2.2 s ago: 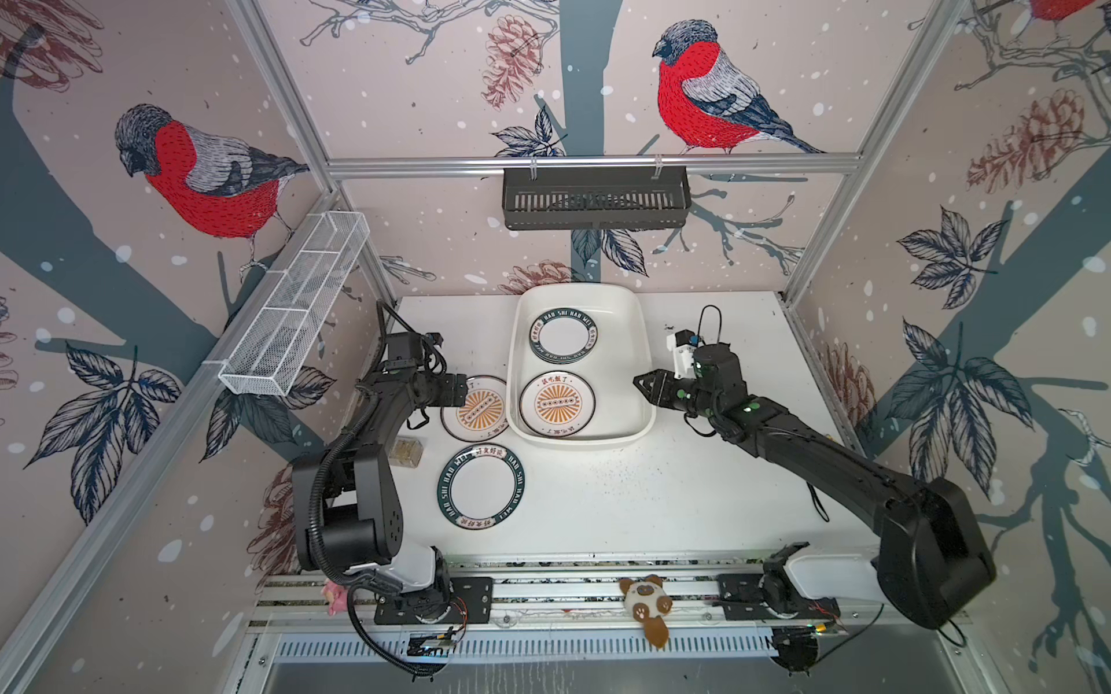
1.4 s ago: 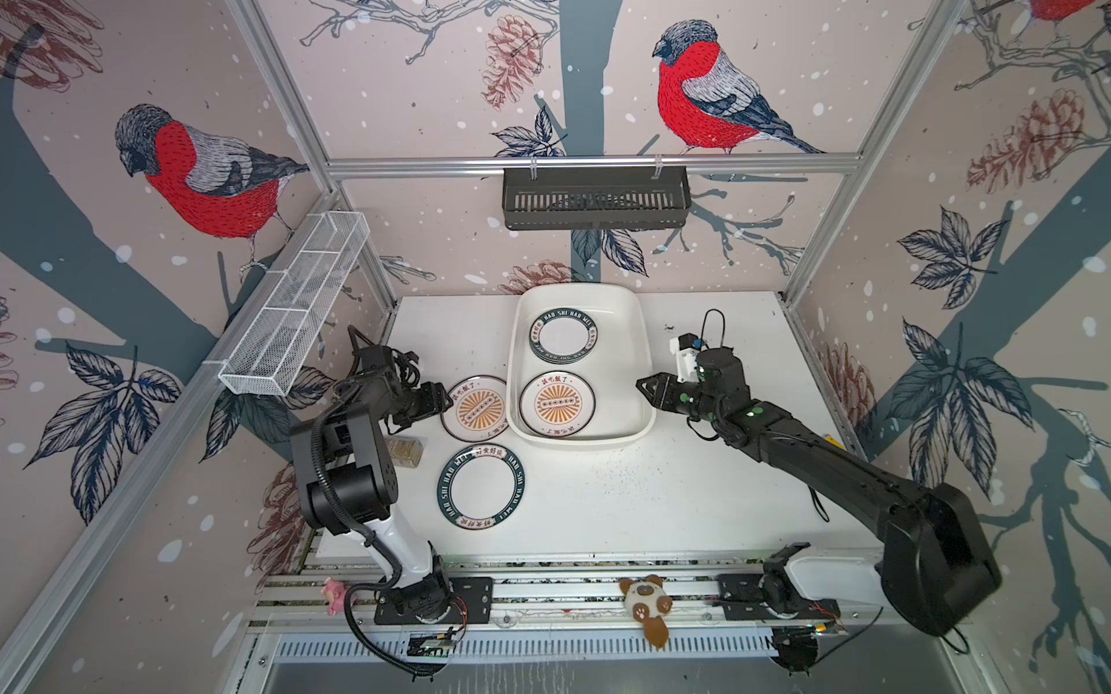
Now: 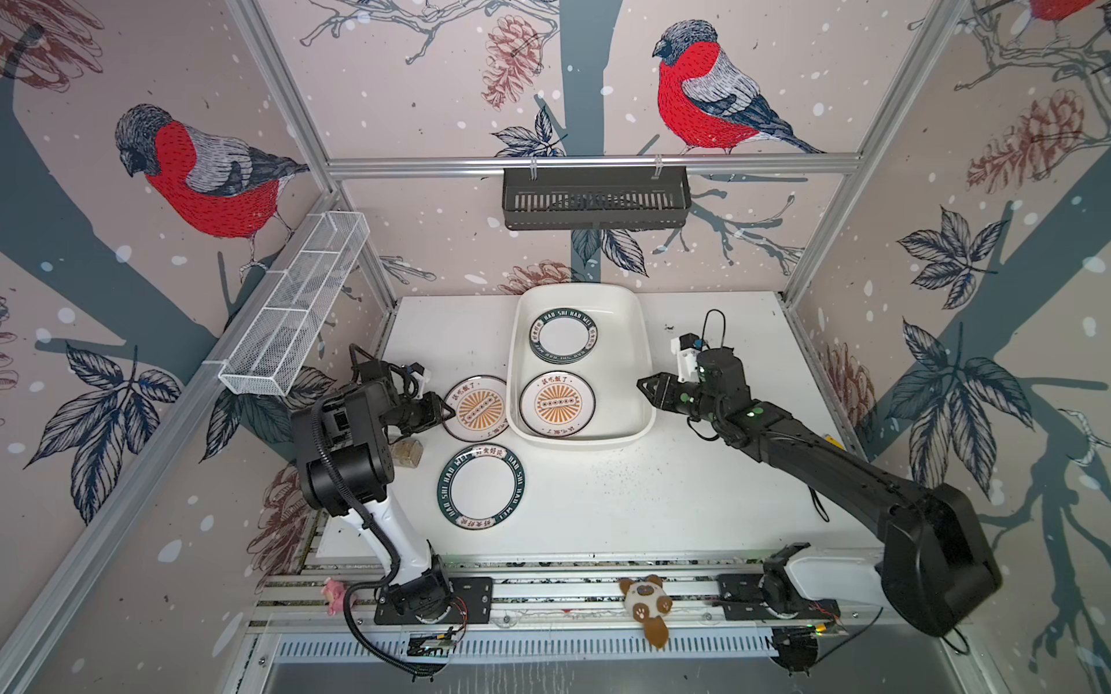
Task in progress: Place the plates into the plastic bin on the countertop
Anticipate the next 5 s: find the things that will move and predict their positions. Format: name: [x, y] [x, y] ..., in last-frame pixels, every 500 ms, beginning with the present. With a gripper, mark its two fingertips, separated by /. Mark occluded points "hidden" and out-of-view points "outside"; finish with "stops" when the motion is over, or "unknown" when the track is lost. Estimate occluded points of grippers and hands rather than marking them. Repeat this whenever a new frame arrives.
white plate with orange sunburst: [477, 408] [478, 408] [479, 408] [477, 406] [464, 394] [458, 385] [459, 389] [457, 389] [451, 371] [452, 358] [459, 346]
robot's left gripper: [445, 418]/[455, 414] [444, 419]/[453, 415] [447, 416]/[452, 413] [446, 411]/[447, 409] [429, 395]/[431, 394] [423, 385]/[424, 384] [422, 392]/[424, 390] [421, 392]/[422, 390] [411, 364]/[413, 363] [421, 363]/[423, 362] [425, 347]/[427, 346]

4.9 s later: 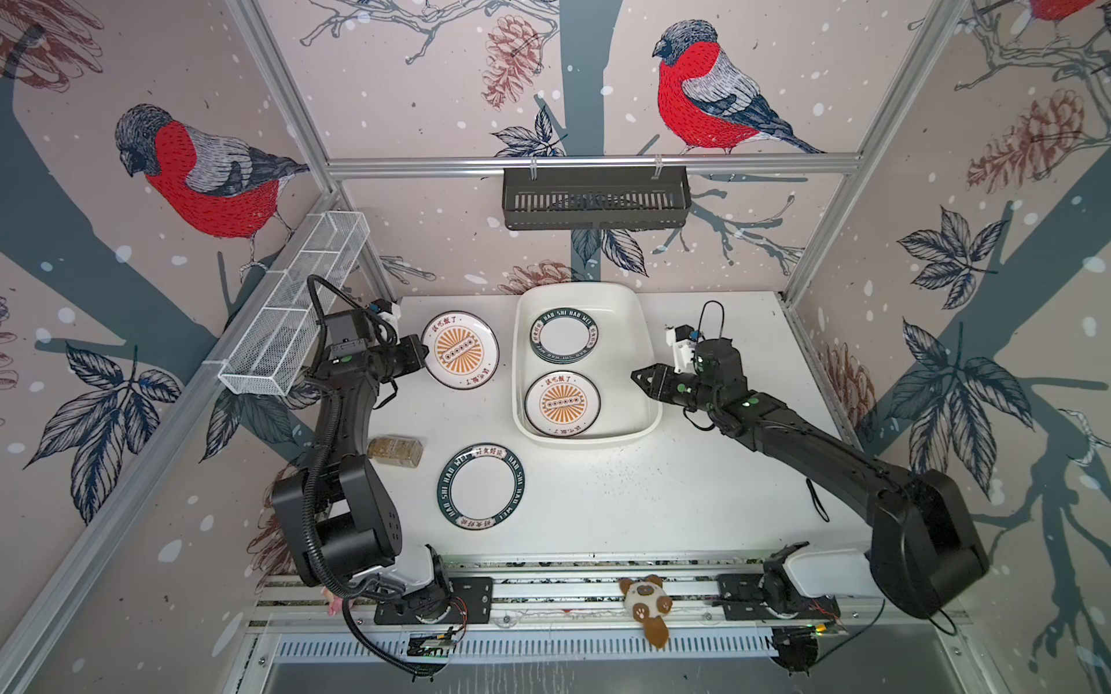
white plate with orange sunburst: [460, 350] [455, 314] [490, 309] [538, 333] [555, 344] [561, 349] [564, 352] [562, 352] [575, 345] [587, 342] [583, 357]
robot's left gripper: [425, 350]/[427, 349] [419, 314]/[422, 313] [448, 307]/[450, 307] [498, 324]/[500, 324] [516, 332]/[518, 332] [522, 335]/[523, 336] [524, 336]/[526, 337] [522, 337]/[527, 339] [494, 325]/[520, 332] [470, 323]/[500, 327] [475, 325]/[503, 329]
robot's right gripper: [632, 374]/[641, 377] [622, 366]/[631, 368] [607, 351]/[614, 350] [585, 351]/[592, 346] [598, 356]/[610, 352] [597, 357]/[604, 354] [599, 357]/[601, 356] [599, 357]/[599, 356] [610, 350]/[610, 350] [619, 345]/[620, 345] [612, 356]/[613, 357]

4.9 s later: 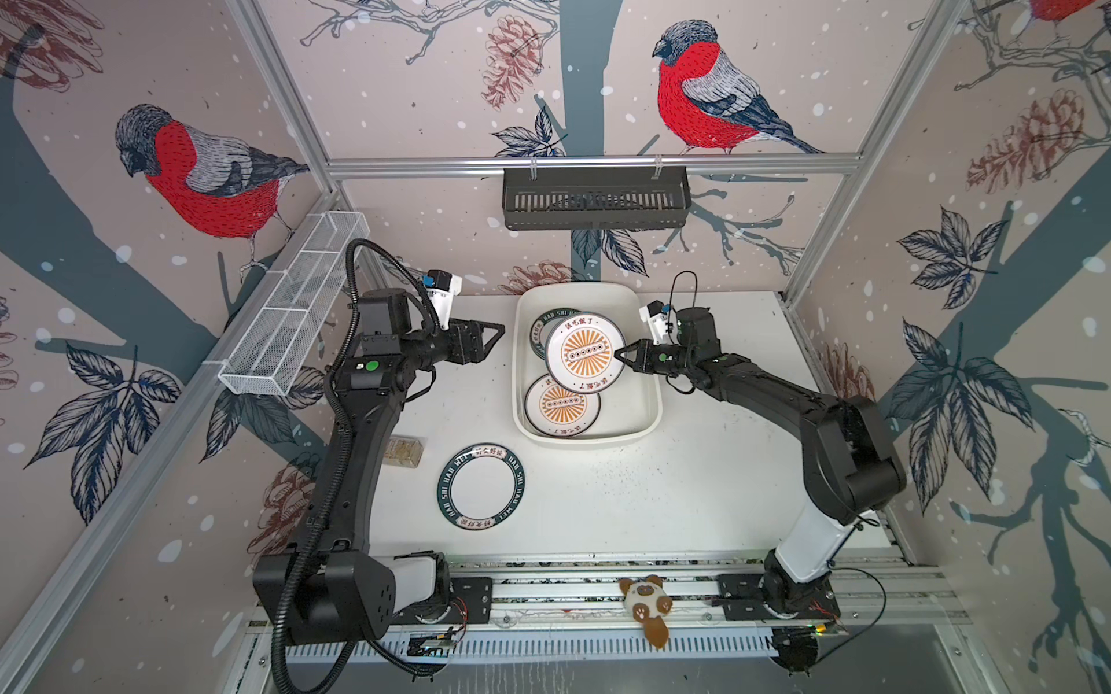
white plate with orange sunburst: [585, 352] [576, 370] [573, 378] [569, 387] [566, 394] stops
robot's left gripper: [474, 324]/[503, 329] [478, 326]/[505, 330] [481, 324]/[507, 329] [481, 323]/[507, 328] [481, 322]/[508, 328] [483, 324]/[510, 330] [484, 324]/[511, 330] [484, 324]/[511, 330] [484, 324]/[511, 331] [477, 318]/[509, 329] [478, 359]/[504, 383]
robot's right gripper: [615, 354]/[616, 354] [603, 367]/[604, 368] [599, 379]/[600, 379] [597, 386]/[599, 386] [592, 388]/[595, 389] [592, 389]/[597, 390] [592, 390]/[598, 392] [593, 392]/[600, 394] [594, 391]/[602, 393] [596, 384]/[604, 386] [609, 384]/[617, 385]

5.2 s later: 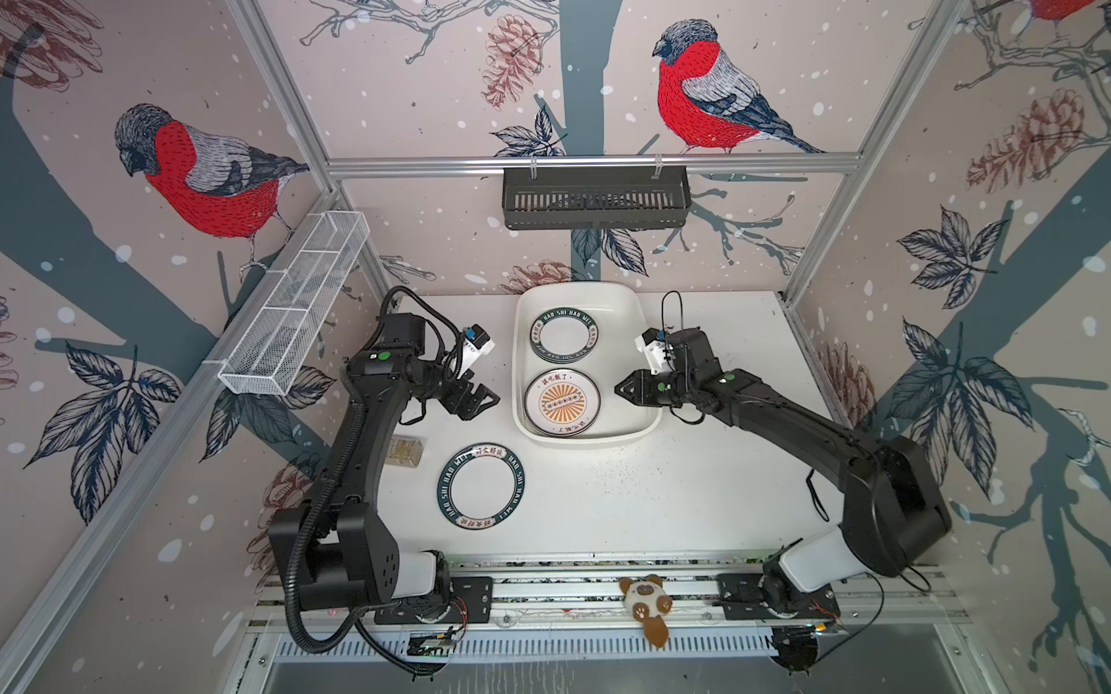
robot's left gripper: [474, 376]/[497, 401] [465, 405]/[486, 424] [462, 395]/[488, 410] [456, 397]/[485, 411] [456, 385]/[486, 399] [458, 379]/[488, 393] stops
robot's right gripper: [615, 390]/[623, 391] [595, 444]/[604, 440] [576, 508]/[586, 507] [541, 523]/[551, 526] [524, 507]/[533, 512] [525, 508]/[531, 515] [523, 504]/[529, 511] [515, 495]/[519, 502] stops

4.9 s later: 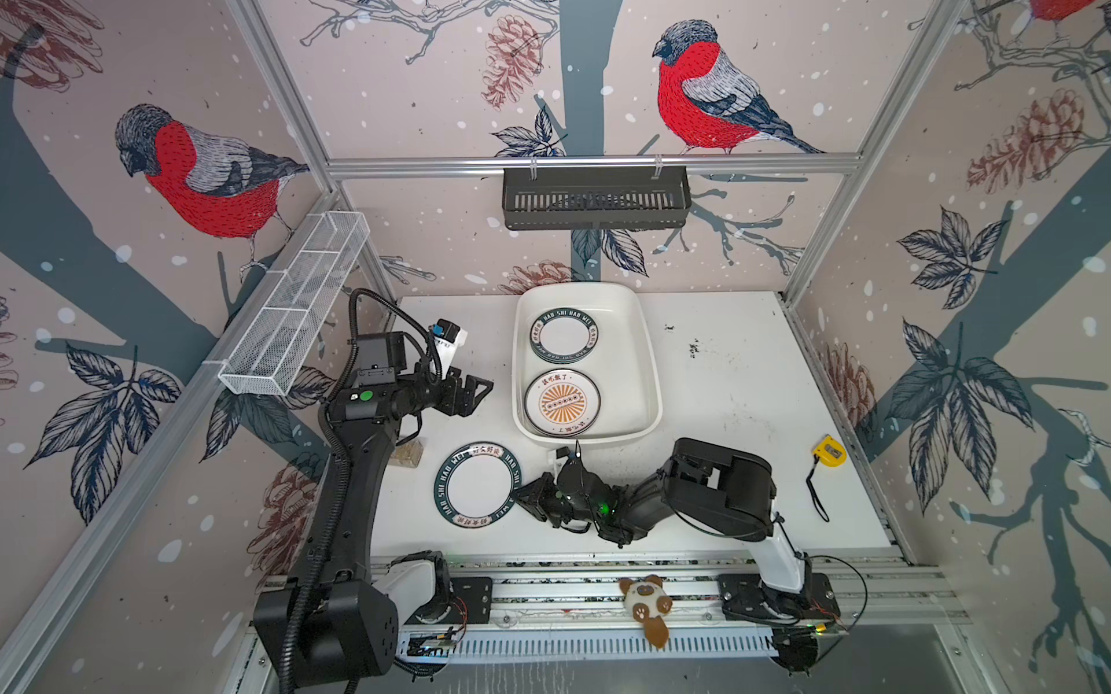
white plate with dark green rim: [477, 484] [483, 481] [486, 481] [486, 489] [485, 493] [484, 494] [482, 488] [478, 466] [497, 421] [529, 368] [551, 342]
robot's left gripper: [461, 373]/[491, 386] [462, 368]/[492, 381] [459, 358]/[491, 370] [459, 350]/[490, 359] [456, 344]/[489, 351] [449, 337]/[487, 344] [442, 324]/[482, 330] [432, 300]/[475, 308] [426, 281]/[470, 291] [445, 315]/[484, 325] [461, 329]/[495, 341]
robot's right gripper: [512, 494]/[514, 496] [516, 495]/[517, 496] [520, 497]/[521, 498] [521, 503]/[522, 503] [520, 506]/[521, 507] [521, 506]/[522, 507] [522, 505]/[523, 505] [519, 481]/[519, 481] [539, 431]/[540, 431] [567, 377]/[568, 377] [585, 356]/[586, 357]

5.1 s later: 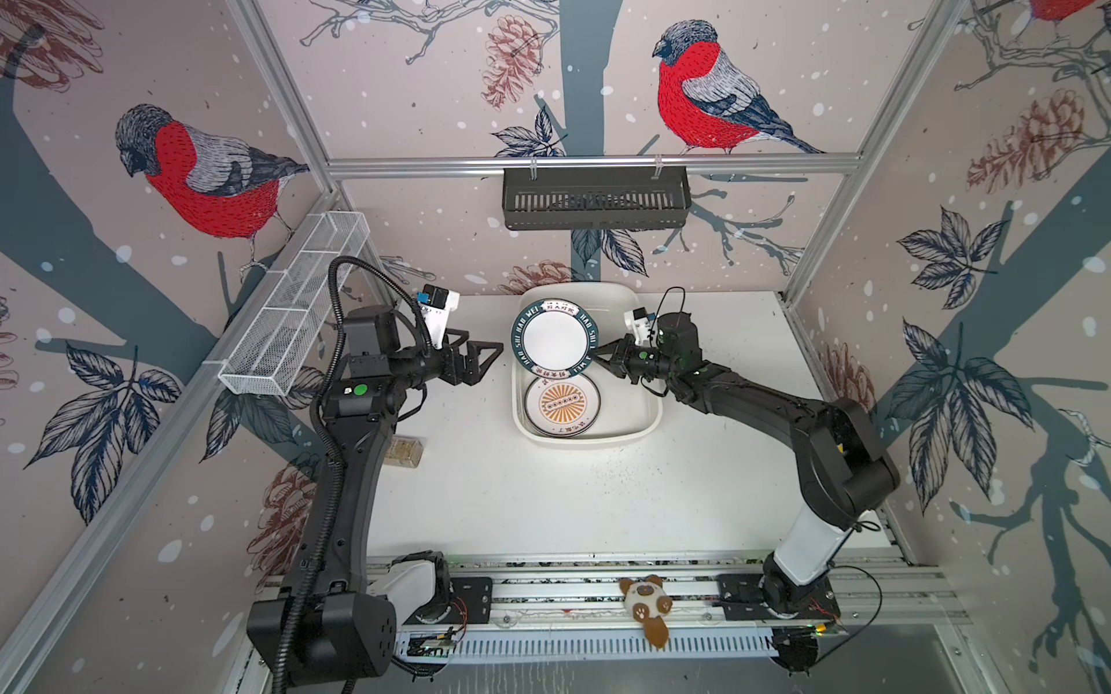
robot's left gripper: [469, 334]/[502, 347] [491, 339]/[521, 359] [488, 324]/[520, 341] [490, 325]/[521, 342] [489, 322]/[520, 338] stops

